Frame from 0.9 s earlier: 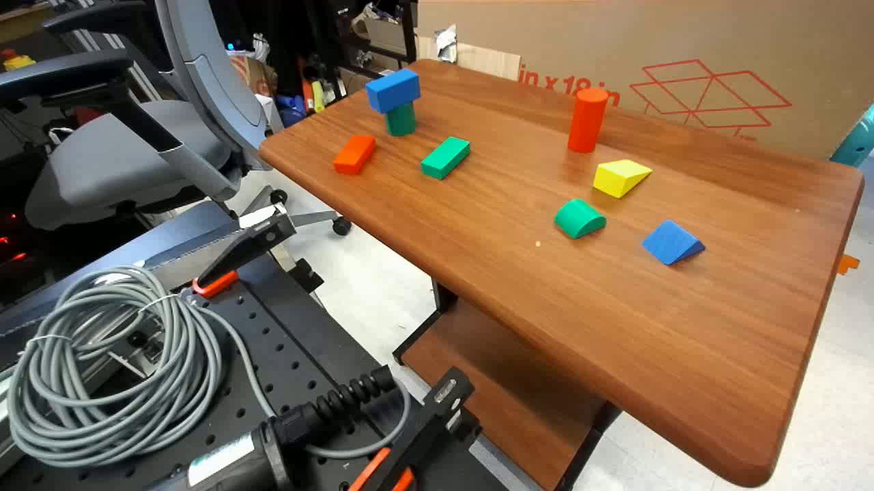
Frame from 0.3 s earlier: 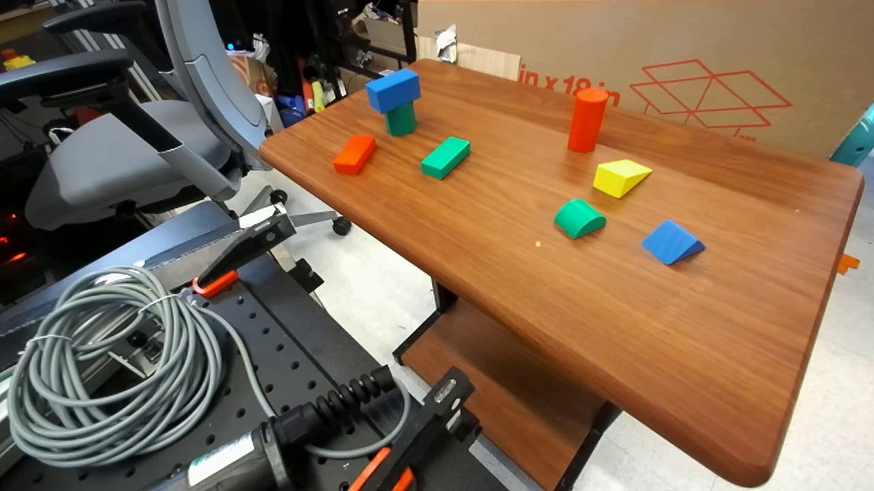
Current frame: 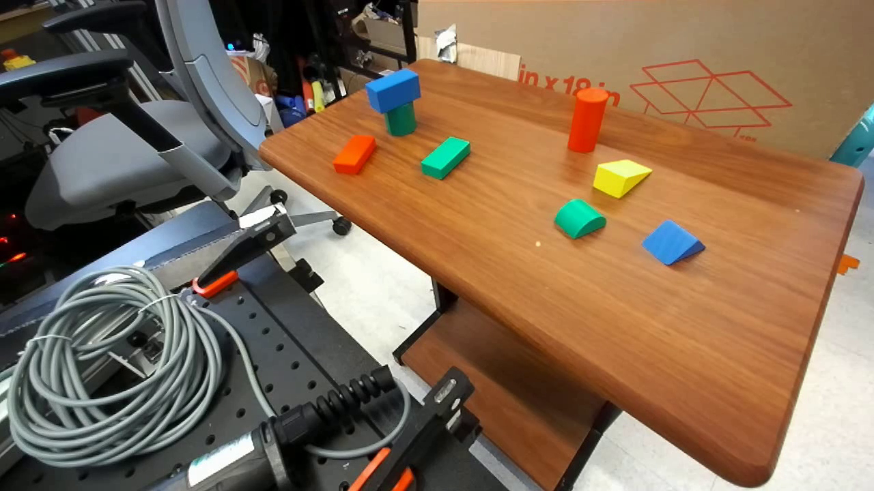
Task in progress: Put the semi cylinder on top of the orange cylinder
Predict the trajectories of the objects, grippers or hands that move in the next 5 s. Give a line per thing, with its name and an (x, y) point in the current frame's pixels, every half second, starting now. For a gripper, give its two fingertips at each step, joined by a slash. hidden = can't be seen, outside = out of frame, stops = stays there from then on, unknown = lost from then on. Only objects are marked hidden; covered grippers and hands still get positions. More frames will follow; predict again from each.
Robotiq gripper: outside outside outside outside outside outside (514, 116)/(610, 160) (528, 148)/(617, 195) (542, 180)/(624, 229) (546, 199)/(620, 246) (565, 211)/(603, 231)

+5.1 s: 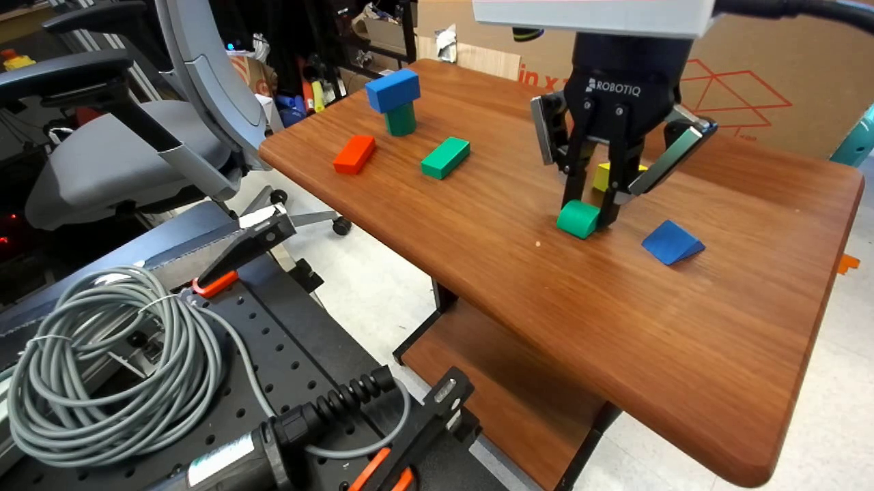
green semi cylinder: (579, 218) (573, 158) (567, 98) (590, 48) (605, 55) (593, 71) (602, 77) (591, 79) (590, 75) (593, 86) (594, 87)
Robotiq gripper: (568, 213)/(601, 229) (563, 151)/(598, 168) (558, 90)/(594, 106) (581, 41)/(617, 55) (597, 48)/(630, 60) (587, 64)/(617, 77) (594, 70)/(627, 82) (583, 72)/(615, 84) (582, 69)/(614, 80) (578, 72)/(623, 80) (568, 76)/(632, 87)

